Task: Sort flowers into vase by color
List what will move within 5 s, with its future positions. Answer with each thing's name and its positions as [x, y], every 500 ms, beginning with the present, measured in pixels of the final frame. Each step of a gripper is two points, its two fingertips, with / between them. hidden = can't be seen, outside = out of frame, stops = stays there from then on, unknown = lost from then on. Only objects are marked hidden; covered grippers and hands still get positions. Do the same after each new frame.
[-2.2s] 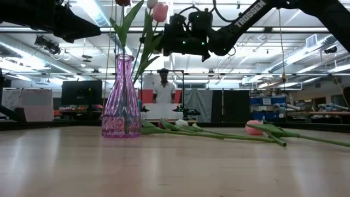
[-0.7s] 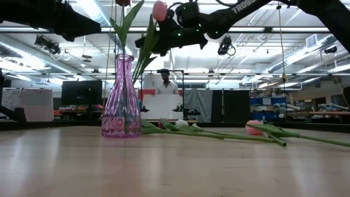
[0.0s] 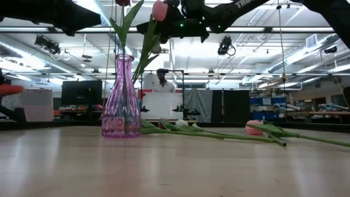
pink tulip: [298, 135] [298, 135] [298, 135] [298, 135] [298, 135] [298, 135] [298, 135] [298, 135] [298, 135] [293, 131] [279, 119]
red tulip: [269, 132] [269, 132] [269, 132] [269, 132] [269, 132] [269, 132] [269, 132] [269, 132] [269, 132] [263, 132] [249, 130]
robot's left gripper: [101, 22]/[100, 18] [101, 22]/[100, 18] [101, 21]/[100, 17] [101, 25]/[99, 21] [100, 22]/[96, 17] [100, 27]/[97, 22] [101, 26]/[95, 20] [98, 29]/[91, 23] [99, 28]/[91, 22] [99, 26]/[92, 21] [93, 19]/[84, 13]
robot's right gripper: [138, 25]/[139, 29] [142, 33]/[143, 38] [150, 12]/[151, 18] [179, 23]/[181, 28] [197, 65]/[202, 70] [225, 103]/[237, 105] [251, 118]/[265, 116] [267, 116]/[288, 119] [297, 144]/[321, 143] [298, 147]/[307, 146] [282, 129]/[283, 129]

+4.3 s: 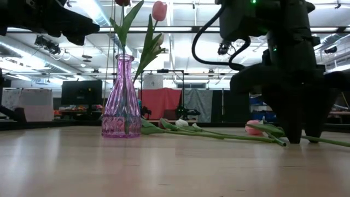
pink tulip: [298, 135] [284, 124] [271, 112] [240, 92] [204, 68] [200, 55] [197, 41] [191, 21] [184, 1] [175, 2] [166, 4]
red tulip: [269, 132] [254, 131] [240, 129] [233, 129] stops
robot's left gripper: [99, 27]/[91, 22] [98, 26]/[90, 21] [85, 13]/[75, 6] [75, 7]/outside [76, 8]/outside [77, 11]/[67, 2] [78, 13]/[68, 5] [78, 13]/[68, 5] [78, 13]/[68, 6] [79, 13]/[70, 6] [80, 15]/[71, 8]
robot's right gripper: [294, 148]/[311, 146] [299, 143]/[300, 143] [255, 115]/[255, 115] [217, 78]/[217, 78] [192, 64]/[193, 64] [189, 47]/[189, 47] [192, 35]/[192, 35] [194, 11]/[195, 12] outside outside outside

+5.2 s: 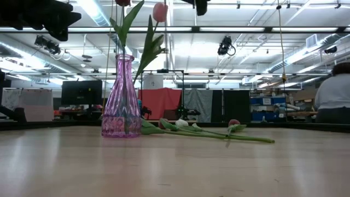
pink tulip: [166, 7] [178, 27] [179, 39] [177, 33] [171, 19] [150, 27] [134, 14] [122, 2] [115, 1] [114, 1] [112, 1]
robot's left gripper: [80, 16]/[72, 9] [82, 19]/[75, 12] [83, 19]/[77, 12] [83, 18]/[77, 12] [84, 17]/[79, 11] [85, 17]/[80, 10] [91, 18]/[88, 12] outside outside outside outside
robot's right gripper: outside [182, 30]/[182, 30] [177, 30]/[177, 30] [177, 24]/[177, 24] [171, 11]/[171, 12] [148, 18]/[148, 18] outside outside outside outside outside

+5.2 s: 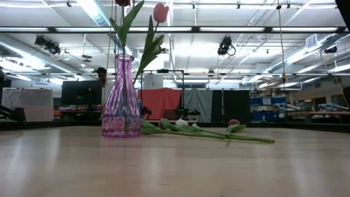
pink tulip: [111, 1] [111, 1] [109, 1] [101, 1] [100, 3] [108, 13] [117, 33] [123, 46] [128, 57] [133, 59] [138, 59]
robot's left gripper: outside outside outside outside outside [115, 14]/[115, 13] [125, 31]/[124, 31] [132, 45]/[132, 44] [137, 63]/[136, 62] [135, 66]/[132, 59] [128, 57]/[126, 52]
robot's right gripper: outside outside outside outside outside [203, 4]/[204, 12] [208, 15]/[208, 22] [208, 14]/[208, 22] [207, 15]/[208, 22] [207, 17]/[208, 25] [209, 35]/[212, 47]

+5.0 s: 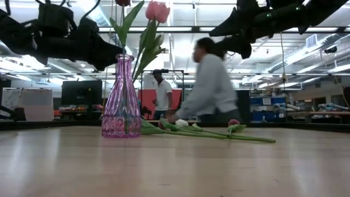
red tulip: [234, 130] [234, 130] [234, 130] [234, 130] [234, 130] [237, 130] [244, 131] [238, 105] [223, 60] [208, 15] [177, 5]
robot's left gripper: [128, 57]/[126, 52] [121, 47]/[120, 41] [118, 44]/[117, 40] [111, 33]/[108, 27] [111, 34]/[109, 28] [111, 35]/[109, 29] [111, 36]/[109, 31] [110, 34]/[106, 27] [102, 25]/[97, 17] [100, 23]/[90, 12] [99, 21]/[89, 10]
robot's right gripper: [209, 35]/[212, 47] [207, 64]/[214, 73] [201, 74]/[210, 80] [206, 87]/[218, 90] [230, 120]/[247, 120] [223, 128]/[238, 127] [229, 133]/[233, 133] [218, 110]/[218, 110] [208, 71]/[208, 71] [199, 11]/[199, 11] outside

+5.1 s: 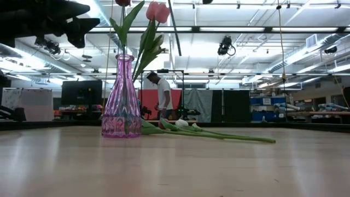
red tulip: [170, 4] [161, 3] [148, 3] [135, 4] [130, 8] [130, 18] [128, 34] [124, 55] [124, 59] stops
robot's left gripper: [99, 21]/[89, 9] [99, 20]/[89, 8] [100, 21]/[91, 9] [100, 20]/[93, 8] [101, 22]/[93, 10] [101, 22]/[93, 10] [101, 22]/[93, 10] [101, 23]/[94, 11] [102, 26]/[95, 16] [102, 28]/[98, 20] [102, 29]/[98, 21]
robot's right gripper: outside outside outside outside outside outside [130, 15]/[134, 22] [146, 20]/[153, 34] [182, 61]/[191, 68] [194, 90]/[205, 93] [201, 126]/[211, 126]

